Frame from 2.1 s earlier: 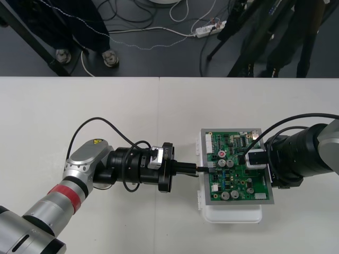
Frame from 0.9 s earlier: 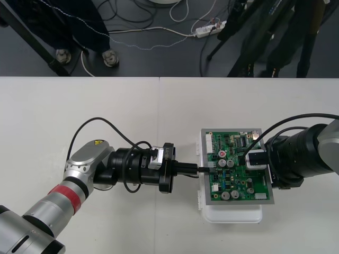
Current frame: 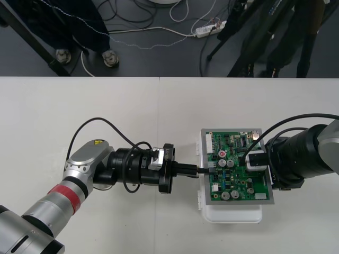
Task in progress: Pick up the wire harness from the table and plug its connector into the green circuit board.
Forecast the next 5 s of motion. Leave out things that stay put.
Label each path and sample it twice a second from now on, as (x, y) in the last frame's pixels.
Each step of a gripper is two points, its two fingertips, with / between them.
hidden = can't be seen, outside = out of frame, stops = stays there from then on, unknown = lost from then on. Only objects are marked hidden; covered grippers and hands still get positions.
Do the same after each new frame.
wire harness with connector: (182, 171) (181, 171) (180, 171) (179, 170) (177, 169) (175, 169) (176, 171) (178, 172) stops
robot's left gripper: (193, 174)/(193, 173) (193, 174)/(193, 173) (194, 173)/(194, 172) (193, 173)/(194, 172) (183, 168)/(183, 167) (185, 172)/(185, 171) (185, 173)/(185, 172) (189, 176)/(189, 175) (191, 178)/(191, 177) (191, 176)/(191, 175) (192, 175)/(192, 174)

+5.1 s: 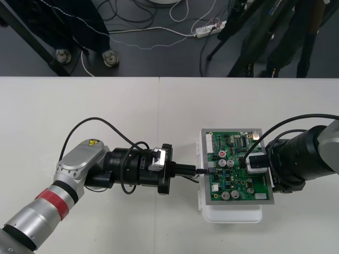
robot's left gripper: (192, 175)/(192, 174) (192, 175)/(192, 174) (193, 174)/(193, 173) (194, 174)/(194, 173) (196, 175)/(196, 174) (198, 175)/(198, 174) (200, 175)/(200, 174) (200, 175)/(200, 174) (192, 186)/(193, 158) (159, 184)/(164, 152) (134, 163)/(137, 128)
robot's right gripper: (269, 185)/(262, 152) (270, 185)/(262, 153) (270, 186)/(263, 153) (270, 186)/(263, 153) (270, 187)/(263, 154) (271, 187)/(263, 154) (271, 188)/(264, 155) (271, 188)/(264, 155) (273, 188)/(265, 155) (284, 187)/(277, 155) (299, 169)/(293, 135)

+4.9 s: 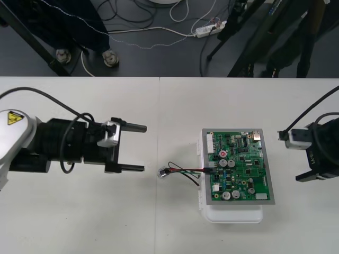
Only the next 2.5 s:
robot's left gripper: (140, 169)/(143, 135) (113, 139)/(113, 100) (110, 137)/(111, 96) stops
robot's right gripper: (297, 174)/(291, 141) (302, 157)/(296, 119) (315, 158)/(304, 111) (315, 164)/(303, 113) stops

